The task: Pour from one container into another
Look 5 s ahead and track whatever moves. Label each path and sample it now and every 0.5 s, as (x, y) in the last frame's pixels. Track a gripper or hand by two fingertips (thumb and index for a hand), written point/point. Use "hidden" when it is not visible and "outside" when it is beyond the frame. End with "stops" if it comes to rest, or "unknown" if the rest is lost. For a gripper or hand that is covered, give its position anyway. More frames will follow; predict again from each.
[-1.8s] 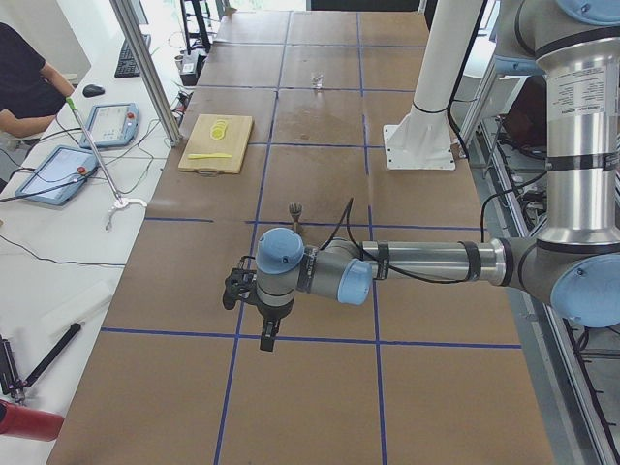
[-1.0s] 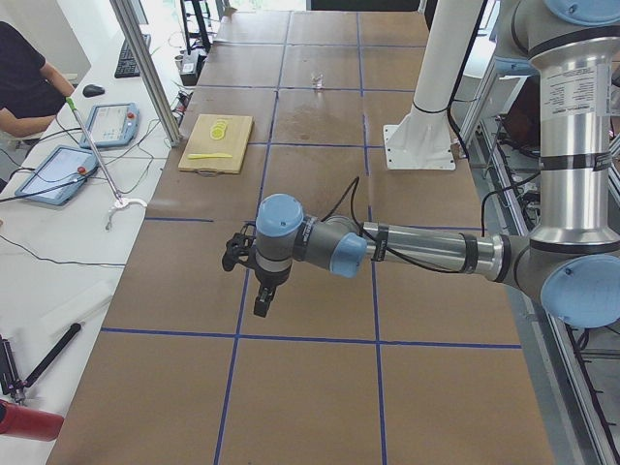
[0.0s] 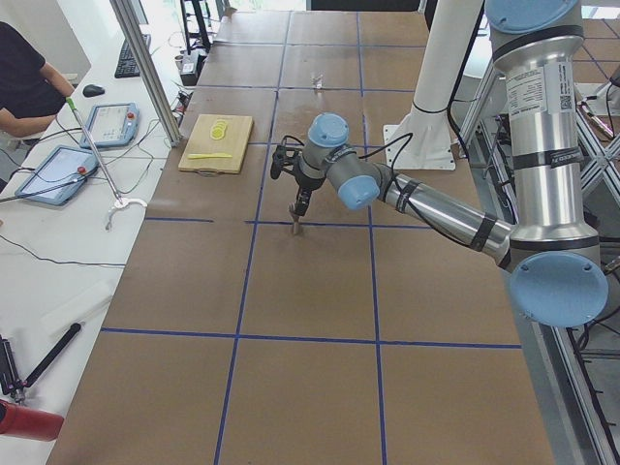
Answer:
robot's left gripper: (296, 213)/(303, 187) (308, 210)/(309, 185) (311, 216)/(312, 193) (307, 224)/(306, 203) (296, 223)/(295, 203) (288, 227)/(287, 210) (288, 228)/(287, 211) (291, 230)/(290, 214) stops

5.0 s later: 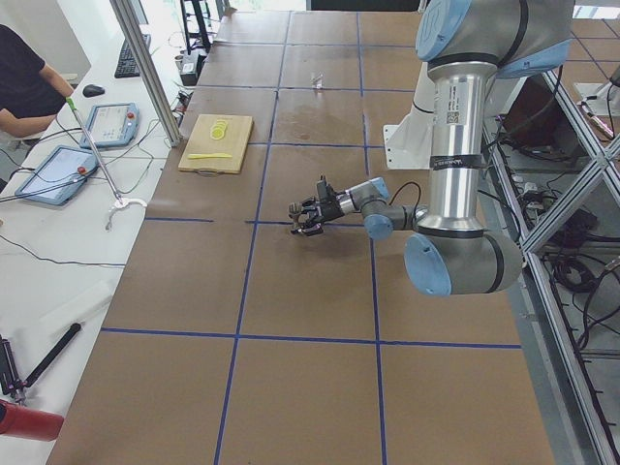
steel jigger: (295, 218) (295, 218) (295, 218) (295, 218) (295, 218) (295, 215) (294, 203) (293, 191) (294, 174) (295, 154) (295, 143)
robot's left gripper: (291, 231)/(290, 217) (291, 230)/(290, 219) (291, 229)/(290, 219) (291, 228)/(290, 219) (290, 227)/(289, 218) (289, 226)/(288, 218) (288, 222)/(288, 217) (287, 202)/(287, 197) (287, 181)/(287, 176) (289, 158)/(290, 154) (290, 140)/(292, 136)
robot's right gripper: (305, 4)/outside (306, 4)/outside (306, 4)/outside (306, 4)/(307, 0) (306, 4)/(307, 0) (306, 4)/(307, 0) (305, 4)/outside outside (307, 9)/(310, 3) (313, 29)/(316, 24) (315, 43)/(317, 38)

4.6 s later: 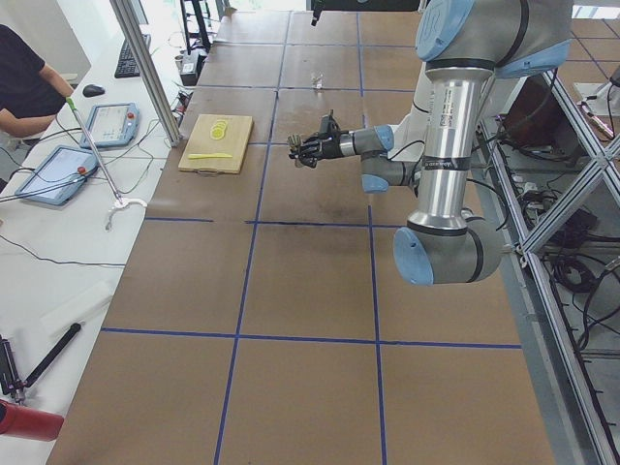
steel jigger: (295, 150) (295, 142) (295, 133) stops
robot's left gripper: (290, 154)/(291, 149) (290, 137)/(292, 133) stops
robot's right gripper: (314, 31)/(317, 26) (316, 48)/(318, 42) (324, 67)/(324, 59) (324, 75)/(324, 65) (321, 80)/(321, 70) (320, 85)/(320, 74) (319, 90)/(319, 79) (318, 89)/(318, 78) (315, 88)/(315, 77) stops

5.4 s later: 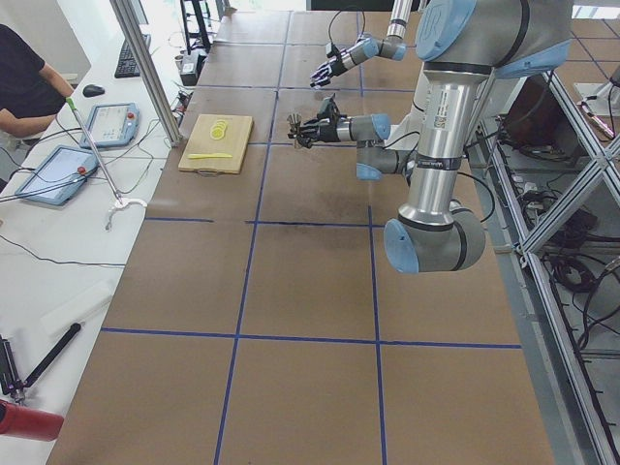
steel jigger: (295, 131) (297, 125) (299, 120) (300, 116) (301, 114) (302, 111) (303, 105) (303, 101) stops
small clear glass cup: (316, 81) (310, 77) (304, 73) (301, 70) (299, 69) (297, 69) (296, 68) stops
robot's left gripper: (289, 136)/(291, 132) (289, 137)/(291, 133) (292, 129)/(295, 126) (295, 122)/(297, 119) (297, 121)/(300, 119) (298, 117)/(301, 114) (299, 112)/(302, 109) (301, 108)/(303, 105) stops
robot's right gripper: (311, 88)/(311, 82) (306, 79)/(305, 73) (299, 76)/(296, 69) (297, 80)/(293, 72) (297, 78)/(293, 69) (296, 79)/(291, 69) (294, 79)/(289, 69) (292, 77)/(286, 67) stops

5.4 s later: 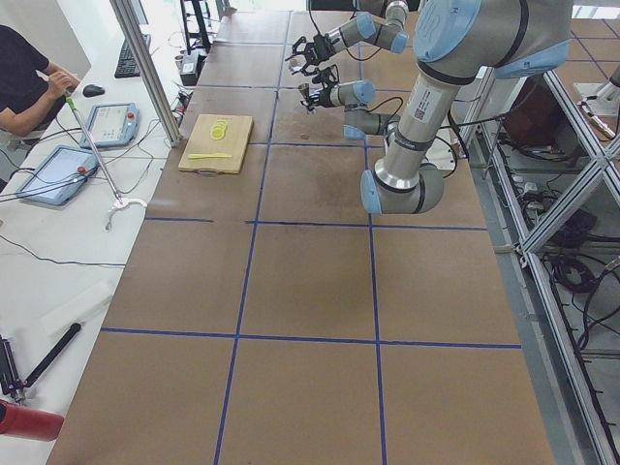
small clear glass cup: (294, 65) (296, 66) (296, 66) (296, 65) (295, 63) (294, 62) (294, 62) (294, 61) (290, 52) (285, 40) (284, 34)
black computer mouse: (93, 90) (91, 88) (83, 81) stops
human hand on the left: (67, 76)/(74, 80) (84, 83)/(94, 88) (80, 80)/(90, 85) stops
robot's right gripper: (291, 76)/(286, 64) (293, 77)/(288, 65) (293, 76)/(288, 64) (293, 74)/(287, 62) (292, 73)/(287, 61) (291, 71)/(286, 59) (291, 71)/(286, 59) (291, 72)/(286, 59) (289, 67)/(285, 55) (282, 49)/(281, 38) (275, 38)/(275, 30)

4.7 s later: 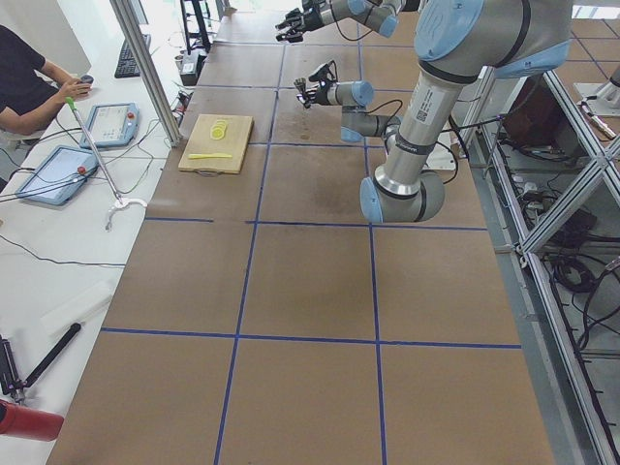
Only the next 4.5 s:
steel jigger: (301, 92) (289, 100) (274, 125) (266, 155) (265, 178) (265, 202) (274, 211) (286, 212) (293, 213) (297, 213)
small clear glass cup: (283, 34) (284, 33) (287, 33) (292, 37) (297, 42) (302, 48) (306, 52) (310, 56) stops
robot's left gripper: (299, 99)/(302, 96) (288, 102)/(291, 99) (270, 131)/(272, 127) (260, 172)/(262, 167) (256, 201)/(257, 195) (259, 214)/(259, 209) (268, 217)/(268, 212) (280, 221)/(280, 216) (287, 219)/(287, 214) (291, 218)/(291, 213)
robot's right gripper: (277, 42)/(276, 32) (277, 37)/(278, 30) (282, 40)/(284, 33) (285, 39)/(288, 34) (287, 43)/(291, 38) (295, 49)/(298, 45) (303, 58)/(304, 54) (305, 60)/(307, 55) stops

